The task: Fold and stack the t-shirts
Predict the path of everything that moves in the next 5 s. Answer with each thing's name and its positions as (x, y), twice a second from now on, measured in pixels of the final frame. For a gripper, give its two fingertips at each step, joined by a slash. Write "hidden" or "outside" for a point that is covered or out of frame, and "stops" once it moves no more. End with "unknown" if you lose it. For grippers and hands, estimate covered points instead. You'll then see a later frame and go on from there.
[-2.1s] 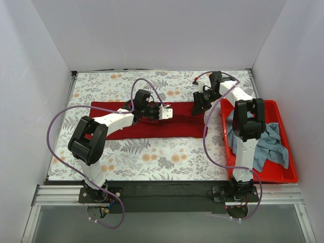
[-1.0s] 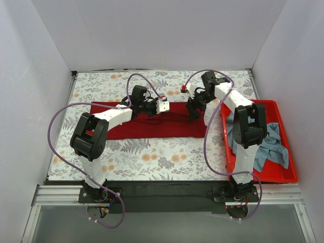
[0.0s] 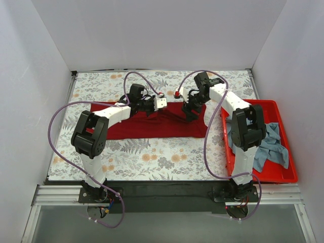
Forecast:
red t-shirt: (148, 120) (148, 120) (148, 120) (149, 119) (148, 120) (148, 120) (148, 120) (146, 119) (142, 115) (142, 109) (147, 118)
robot's left gripper: (163, 114)/(163, 114) (162, 113)/(162, 113) (160, 111)/(160, 111) (159, 107)/(159, 107) (156, 110)/(157, 111) (144, 106)/(146, 107) (138, 110)/(141, 109) (126, 113)/(129, 112) (126, 122)/(128, 121) (126, 122)/(130, 122) (137, 139)/(139, 139)
robot's right gripper: (186, 121)/(188, 111) (187, 125)/(188, 117) (186, 106)/(186, 106) (184, 99)/(184, 99) (182, 108)/(182, 108) (182, 118)/(182, 118) (186, 131)/(187, 122) (185, 124)/(186, 122) (187, 117)/(187, 116) (188, 89)/(194, 80) (192, 81)/(202, 70)

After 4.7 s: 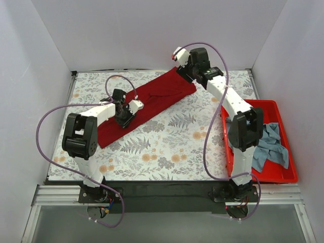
red t-shirt: (142, 106) (152, 128) (157, 130) (160, 124) (166, 116) (168, 114) (168, 114) (168, 114) (168, 114) (167, 116) (167, 117)
robot's left gripper: (128, 129)/(131, 129) (161, 152)/(163, 153) (161, 125)/(162, 125) (141, 119)/(142, 118) (139, 119)/(141, 118) (135, 103)/(143, 103) (144, 155)/(149, 163) (149, 162)/(152, 168) (152, 161)/(154, 165) (153, 167)/(153, 167) (154, 158)/(154, 158)
robot's right gripper: (188, 75)/(197, 64) (194, 98)/(204, 88) (187, 105)/(190, 103) (178, 113)/(178, 113) (180, 99)/(183, 96) (178, 76)/(190, 61) (191, 155)/(191, 138) (190, 163)/(188, 151) (186, 160)/(184, 155) (183, 163)/(183, 163) (182, 150)/(182, 150)

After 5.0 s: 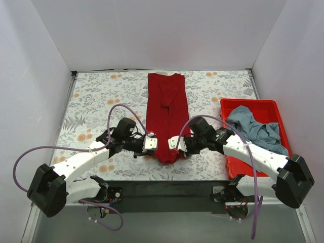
red t-shirt: (167, 117) (168, 109) (167, 107) (167, 105) (167, 105) (167, 105) (167, 105) (167, 106) (165, 114) (163, 122) (163, 126)
robot's left gripper: (154, 158)/(154, 158) (156, 125)/(156, 125) (155, 110)/(155, 110) (155, 111)/(155, 111) (150, 102)/(153, 104) (149, 125)/(152, 128) (151, 137)/(153, 140) (152, 138)/(152, 138) (154, 119)/(154, 119) (148, 138)/(148, 138) (145, 135)/(145, 135)
robot's right gripper: (182, 150)/(182, 150) (183, 118)/(183, 118) (182, 105)/(182, 105) (182, 105)/(182, 105) (183, 97)/(185, 89) (183, 133)/(183, 125) (184, 136)/(184, 129) (185, 132)/(185, 132) (183, 103)/(183, 103) (185, 132)/(185, 132) (181, 129)/(181, 129)

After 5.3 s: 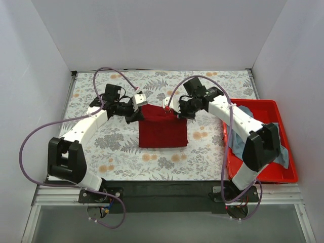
red t-shirt: (163, 127) (163, 123) (164, 149) (163, 154) stops
robot's left gripper: (146, 122)/(146, 122) (147, 119)/(147, 119) (148, 141)/(148, 141) (149, 142)/(151, 144) (162, 144)/(164, 146) (164, 147)/(166, 150) (166, 148)/(166, 148) (166, 140)/(166, 140) (163, 147)/(163, 147) (164, 144)/(164, 144) (165, 138)/(165, 138)
robot's right gripper: (180, 117)/(180, 117) (176, 114)/(176, 114) (180, 140)/(180, 140) (177, 138)/(178, 134) (169, 133)/(169, 133) (165, 137)/(165, 136) (164, 141)/(165, 141) (165, 142)/(165, 142) (165, 136)/(165, 135) (165, 137)/(165, 137) (165, 141)/(165, 141)

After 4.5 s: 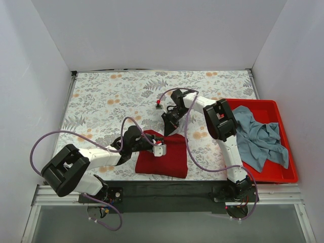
red t-shirt: (161, 155) (162, 153) (162, 150) (162, 148) (162, 147) (163, 147) (163, 147) (163, 147) (162, 146) (162, 138) (163, 133)
robot's left gripper: (164, 144)/(164, 144) (165, 138)/(165, 138) (164, 135)/(164, 135) (166, 130)/(166, 130) (161, 124)/(165, 130) (151, 115)/(159, 119) (147, 122)/(155, 118) (146, 126)/(153, 123) (148, 125)/(148, 125) (145, 120)/(145, 120) (140, 116)/(147, 110)
robot's right gripper: (165, 137)/(165, 137) (165, 141)/(165, 141) (165, 142)/(165, 142) (165, 142)/(165, 142) (165, 135)/(165, 134) (174, 116)/(178, 110) (182, 127)/(186, 122) (183, 135)/(186, 131) (185, 133)/(185, 133) (183, 121)/(183, 121) (179, 111)/(187, 103)

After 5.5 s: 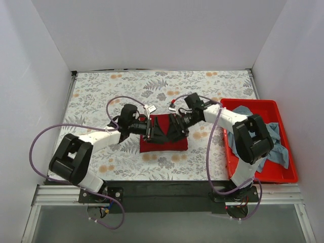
red t-shirt: (163, 133) (163, 133) (163, 133) (163, 133) (164, 133) (164, 133) (165, 132) (165, 132) (185, 105) (203, 91) (212, 89)
robot's left gripper: (165, 144)/(170, 132) (157, 146)/(160, 132) (149, 146)/(152, 132) (152, 149)/(156, 136) (157, 114)/(160, 103) (151, 117)/(151, 104) (136, 100)/(141, 88) (127, 109)/(136, 98) (127, 113)/(136, 102) (126, 115)/(136, 105) (126, 116)/(136, 105)
robot's right gripper: (165, 140)/(172, 141) (170, 142)/(177, 148) (174, 138)/(181, 140) (172, 147)/(180, 150) (165, 108)/(172, 106) (176, 112)/(183, 115) (169, 105)/(181, 98) (161, 144)/(170, 133) (180, 116)/(189, 107) (203, 99)/(212, 90) (219, 97)/(230, 89)

